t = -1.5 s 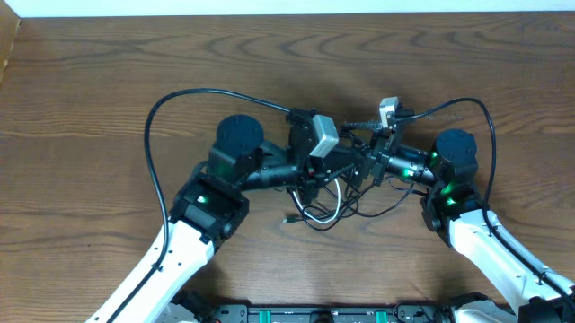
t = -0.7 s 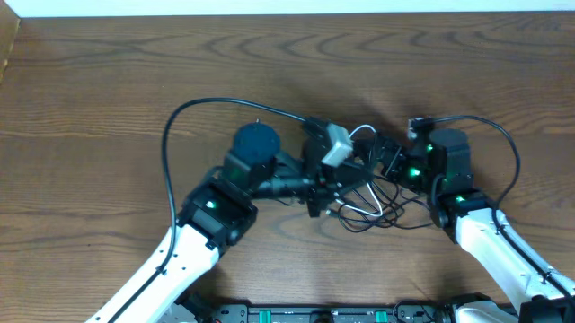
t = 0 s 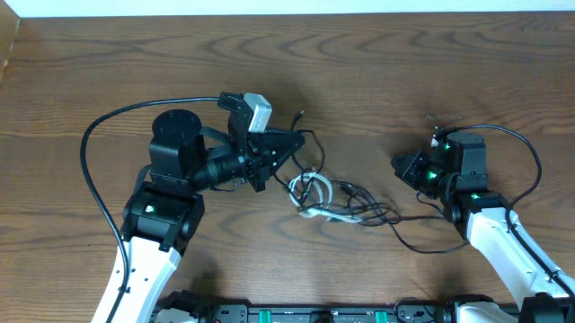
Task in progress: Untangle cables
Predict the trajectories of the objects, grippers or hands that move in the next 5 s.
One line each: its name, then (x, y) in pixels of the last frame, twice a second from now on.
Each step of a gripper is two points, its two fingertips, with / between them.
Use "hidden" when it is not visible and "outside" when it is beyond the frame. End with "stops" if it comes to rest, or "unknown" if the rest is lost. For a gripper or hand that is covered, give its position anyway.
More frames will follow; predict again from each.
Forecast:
white cable: (316, 199) (314, 214) (311, 230) (311, 230) (311, 230) (313, 193) (316, 98) (324, 100) (349, 121) (354, 142) (343, 141)
thin black cable: (382, 215) (373, 218) (364, 220) (364, 220) (364, 220) (361, 203) (346, 143) (346, 125) (354, 143) (357, 153) (357, 155)
thick black cable: (328, 184) (327, 209) (325, 235) (325, 235) (325, 235) (325, 207) (324, 122) (320, 132) (329, 155) (334, 168) (332, 164)
robot's left gripper: (302, 137)/(303, 138) (263, 137)/(292, 150) (261, 167)/(292, 178) (284, 211)/(306, 240) (272, 216)/(298, 237) (299, 182)/(300, 183) (302, 58)/(304, 59) (334, 83)/(335, 84) (353, 140)/(353, 142) (359, 154)/(359, 157) (321, 112)/(322, 114)
robot's right gripper: (395, 159)/(395, 159) (381, 146)/(392, 153) (370, 144)/(387, 151) (368, 143)/(389, 151) (367, 142)/(388, 150) (367, 142)/(388, 150) (366, 143)/(390, 150) (359, 144)/(382, 141) (345, 147)/(365, 137) (347, 145)/(352, 142) (381, 156)/(381, 156)

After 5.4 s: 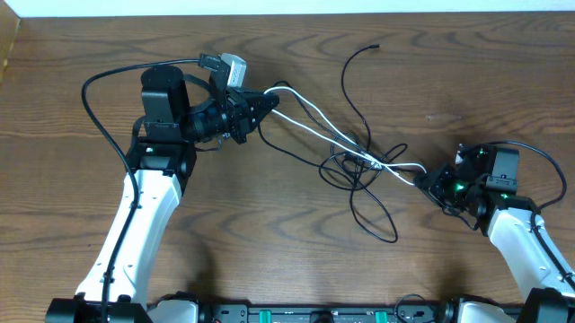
white cable: (337, 139) (324, 139) (311, 139) (302, 143) (297, 151) (292, 158) (292, 158) (292, 158) (294, 151) (293, 124) (284, 116)
robot's left gripper: (276, 96)/(277, 97) (275, 99)/(276, 100) (270, 101)/(271, 101) (214, 116)/(236, 116) (209, 116)/(233, 116) (247, 113)/(266, 117) (267, 136)/(294, 150) (276, 163)/(303, 183) (296, 151)/(297, 152) (271, 73)/(273, 75) (259, 48)/(261, 50)
robot's right gripper: (418, 179)/(418, 179) (412, 160)/(412, 160) (384, 149)/(384, 149) (387, 151)/(387, 151) (407, 172)/(414, 180) (394, 153)/(414, 166) (389, 153)/(413, 167) (389, 153)/(413, 167) (389, 154)/(413, 167) (388, 153)/(413, 167) (335, 164)/(357, 143)

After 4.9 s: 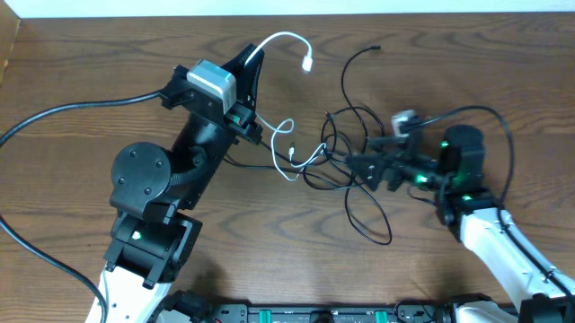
white cable: (284, 117) (284, 113) (284, 109) (294, 107) (330, 110) (390, 138) (465, 140) (495, 89) (479, 66) (450, 68) (443, 51)
thin black cable: (361, 157) (361, 157) (361, 157) (361, 157) (377, 161) (395, 167) (399, 168) (402, 169) (400, 170) stops
thick black cable: (327, 153) (327, 152) (327, 151) (331, 151) (360, 144) (391, 139) (404, 144) (422, 145) (427, 143) (422, 140) (425, 132)
robot's left gripper: (259, 48)/(261, 50) (260, 48)/(263, 49) (273, 52)/(275, 53) (262, 59)/(264, 60) (244, 84)/(248, 84) (257, 99)/(296, 107) (257, 115)/(298, 125) (262, 122)/(302, 131) (275, 131)/(313, 141) stops
robot's right gripper: (350, 158)/(372, 144) (283, 166)/(310, 134) (267, 158)/(284, 139) (291, 132)/(291, 132) (381, 60)/(381, 60) (440, 59)/(440, 59) (520, 38)/(520, 38) outside outside outside outside

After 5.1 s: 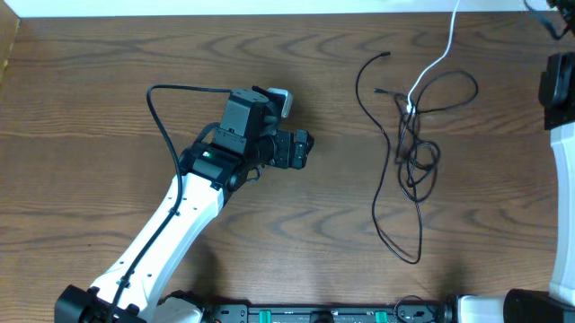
white cable: (442, 47) (436, 76) (433, 64) (431, 52) (471, 60) (512, 83) (510, 101) (484, 96) (503, 55) (559, 120) hidden
thick black cable: (426, 130) (404, 136) (405, 136) (406, 135) (424, 132) (447, 130) stops
robot's right gripper: outside outside (444, 14)/(444, 14) outside outside outside outside (513, 34)/(513, 34) outside outside outside

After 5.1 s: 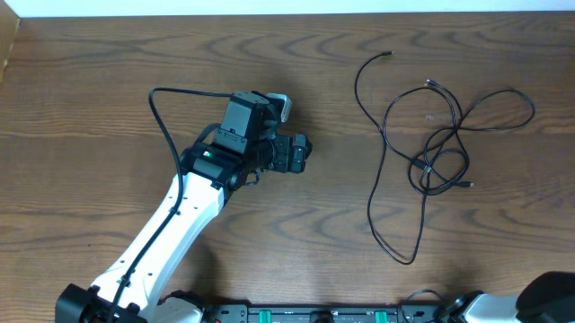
thin black cable: (397, 170) (397, 170) (397, 170) (397, 170) (397, 170) (397, 170) (397, 170) (396, 170) (391, 164) (385, 153) (384, 139)
thick black cable: (451, 132) (451, 132) (451, 132) (451, 132) (451, 132) (451, 132) (451, 132) (449, 131) (438, 124) (422, 85) (411, 56)
robot's right gripper: outside outside outside outside (512, 63)/(550, 82) (418, 69)/(452, 84) (364, 97)/(397, 111) (377, 99)/(408, 117) (380, 81)/(380, 81) outside outside

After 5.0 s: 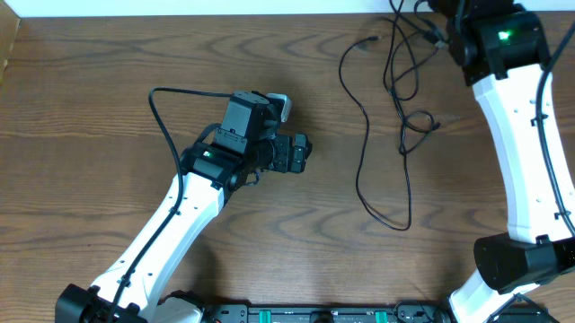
thin black cable: (384, 139) (383, 133) (383, 133) (383, 133) (383, 133) (381, 133) (376, 127) (364, 123) (355, 121) (340, 130) (321, 145)
thick black cable: (411, 56) (411, 49) (411, 49) (411, 48) (404, 47) (398, 47) (376, 45) (360, 40) (355, 45) (338, 52) (310, 56)
robot's left gripper: (273, 139)/(311, 148) (273, 139)/(311, 148) (274, 137)/(312, 144) (283, 119)/(320, 125) (327, 98)/(358, 110) (344, 97)/(378, 112) (348, 79)/(383, 92) (325, 69)/(360, 75) (318, 77)/(319, 77) (279, 103)/(281, 103) (266, 76)/(268, 77)

